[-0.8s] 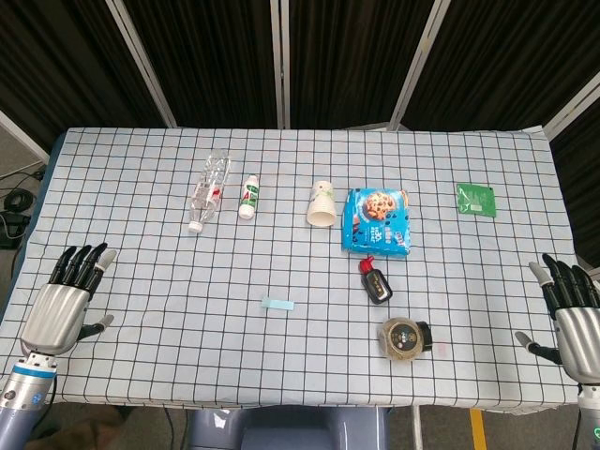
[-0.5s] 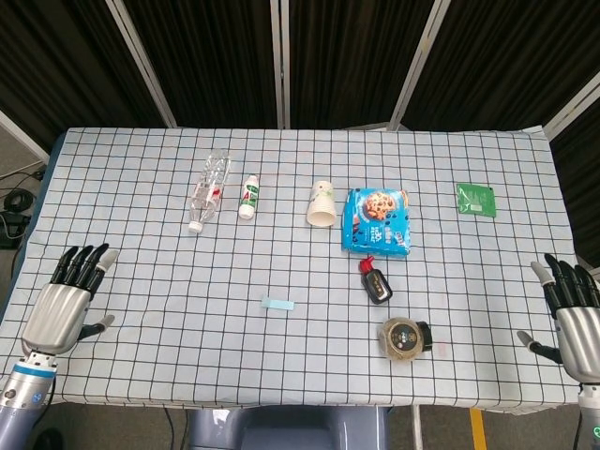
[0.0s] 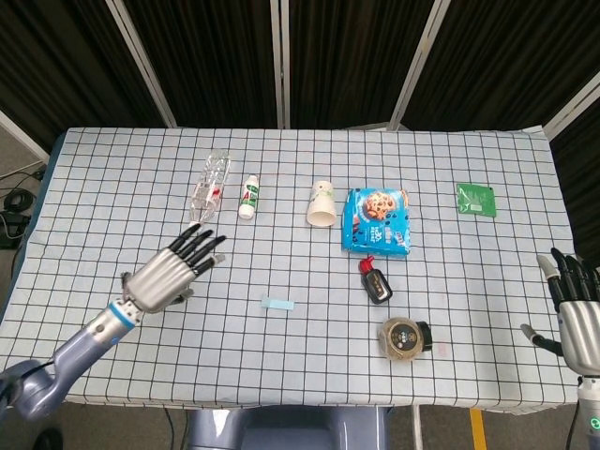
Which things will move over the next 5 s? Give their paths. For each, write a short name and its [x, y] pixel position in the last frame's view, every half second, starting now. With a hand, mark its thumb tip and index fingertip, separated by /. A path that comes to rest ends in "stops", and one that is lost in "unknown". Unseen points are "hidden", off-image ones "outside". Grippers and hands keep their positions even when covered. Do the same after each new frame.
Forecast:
light blue sticky note pad: [277, 304] [277, 304] [277, 304] [277, 304] [277, 300] [278, 276] [291, 243] [316, 227] [322, 223] [324, 224] [329, 226]
left robot hand: [191, 292]/[223, 258] [247, 297]/[267, 283] [262, 302]/[278, 293] [266, 303]/[277, 297] [269, 299]/[277, 295] [274, 273]/[279, 268] [284, 241]/[287, 235] [309, 222]/[313, 216] [314, 220]/[318, 214] [316, 219]/[319, 214] [320, 220]/[324, 215]
right robot hand: [524, 326]/[539, 256] [531, 323]/[549, 254] [534, 323]/[555, 253] [535, 322]/[556, 253] [528, 321]/[547, 252] [484, 313]/[489, 248] [413, 289]/[405, 241] [350, 271]/[348, 233] [338, 255]/[339, 221] [339, 244]/[340, 222] [339, 240]/[340, 223]

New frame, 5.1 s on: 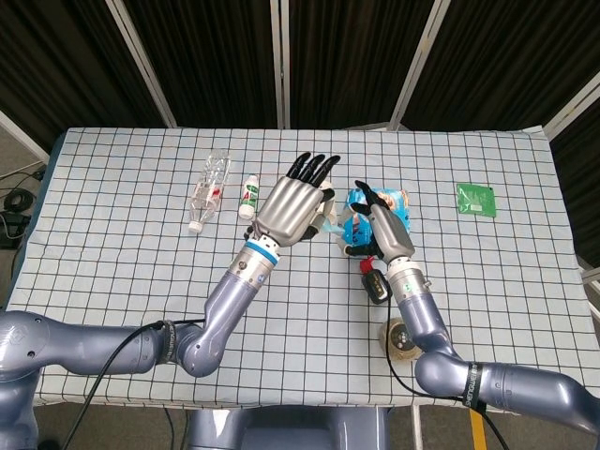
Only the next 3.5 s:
light blue sticky note pad: [330, 226] [337, 229] [340, 226] [342, 228] [342, 226] [335, 216] [299, 221] [258, 240]
pink sticky note: hidden hidden hidden hidden hidden [356, 253] [359, 259] [350, 275]
left robot hand: [322, 220]/[325, 216] [328, 222]/[332, 217] [332, 219]/[336, 214] [335, 220]/[339, 216] [334, 219]/[338, 214] [328, 213]/[332, 207] [291, 218]/[295, 212] [223, 241]/[230, 193]
right robot hand: [338, 240]/[340, 223] [340, 238]/[342, 223] [340, 238]/[342, 224] [342, 237]/[344, 225] [345, 237]/[347, 231] [355, 251]/[355, 244] [361, 263]/[360, 246] [381, 273]/[380, 222]

